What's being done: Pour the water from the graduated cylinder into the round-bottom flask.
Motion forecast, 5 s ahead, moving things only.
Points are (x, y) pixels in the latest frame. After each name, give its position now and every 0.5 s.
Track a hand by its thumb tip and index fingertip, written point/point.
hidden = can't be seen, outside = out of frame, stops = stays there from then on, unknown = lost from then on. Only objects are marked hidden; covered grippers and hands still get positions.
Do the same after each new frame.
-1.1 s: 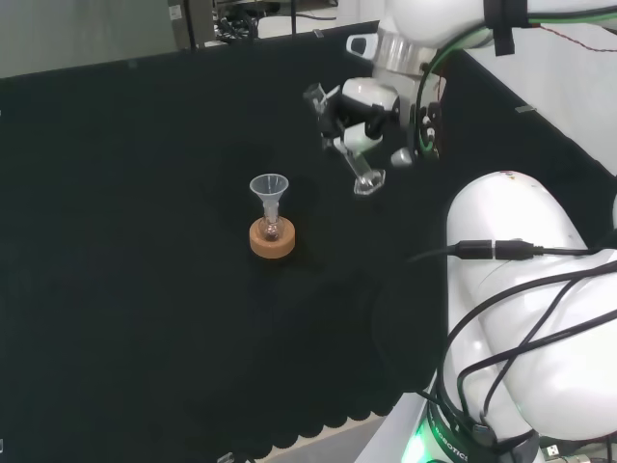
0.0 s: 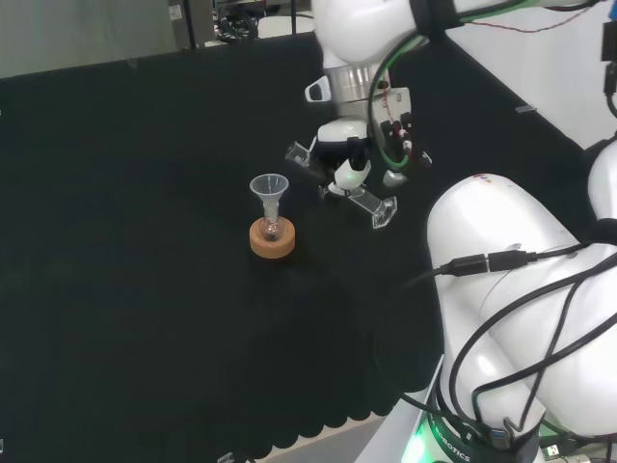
white and black robot hand: (323, 193)/(319, 158) (321, 205)/(320, 171) (326, 205)/(324, 172) (322, 204)/(319, 171) (320, 201)/(316, 169) (317, 199)/(313, 168) (319, 199)/(313, 169) (320, 200)/(313, 170) (326, 198)/(320, 168) (334, 196)/(327, 166) (335, 194)/(327, 165)

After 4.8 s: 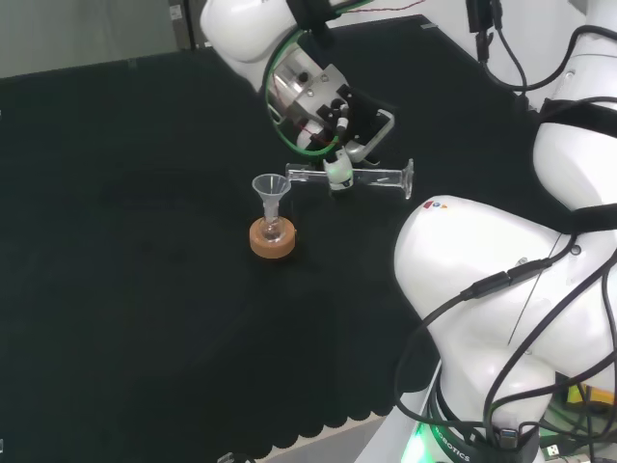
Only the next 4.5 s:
clear glass graduated cylinder: (349, 176) (336, 176) (337, 174) (324, 176) (330, 173) (330, 173) (327, 173) (329, 172) (333, 168) (337, 162)
white and black robot hand: (339, 194)/(332, 165) (328, 194)/(319, 164) (329, 192)/(320, 162) (316, 194)/(307, 165) (323, 192)/(313, 163) (323, 191)/(312, 162) (319, 192)/(309, 163) (322, 191)/(311, 162) (324, 187)/(316, 158) (326, 182)/(320, 150)

